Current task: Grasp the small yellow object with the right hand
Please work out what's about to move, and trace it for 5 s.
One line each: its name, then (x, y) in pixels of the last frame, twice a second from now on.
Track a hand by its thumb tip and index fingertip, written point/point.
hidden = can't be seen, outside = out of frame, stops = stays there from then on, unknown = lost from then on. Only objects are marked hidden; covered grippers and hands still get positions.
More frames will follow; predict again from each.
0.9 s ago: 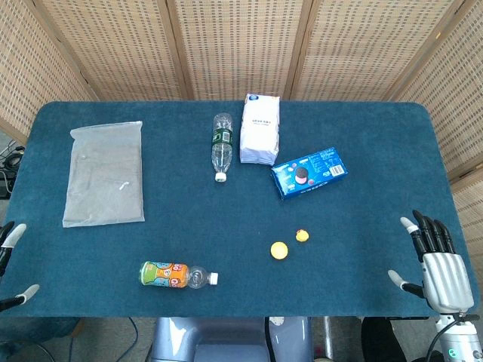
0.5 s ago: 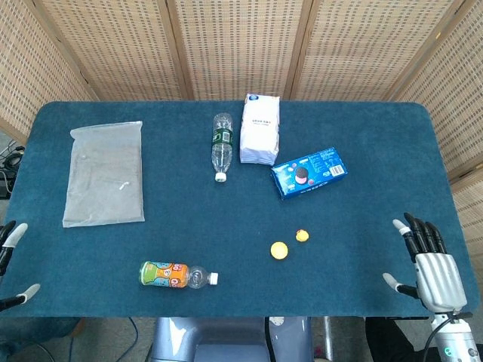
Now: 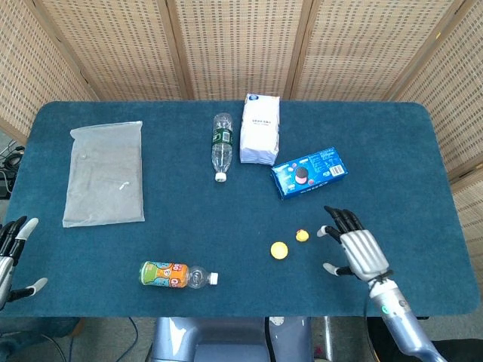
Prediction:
small yellow toy: (302, 235) (302, 235) (302, 235) (300, 233) (300, 233) (300, 233) (294, 238) (281, 250) stops
left robot hand: (46, 280)/(36, 220) (51, 278)/(44, 219) (51, 280)/(45, 221) (52, 280)/(46, 221) (51, 279)/(45, 220) (51, 279)/(45, 220) (52, 279)/(46, 221) (53, 281)/(48, 222) (55, 281)/(50, 222) (54, 281)/(49, 222) (51, 282)/(44, 223)
right robot hand: (325, 265)/(318, 235) (297, 247)/(292, 226) (302, 241)/(298, 225) (303, 238)/(298, 226) (300, 241)/(296, 227) (300, 241)/(295, 227) (294, 245)/(290, 232) (284, 258)/(277, 244) (284, 257)/(276, 244) (290, 258)/(275, 231) (336, 255)/(325, 211)

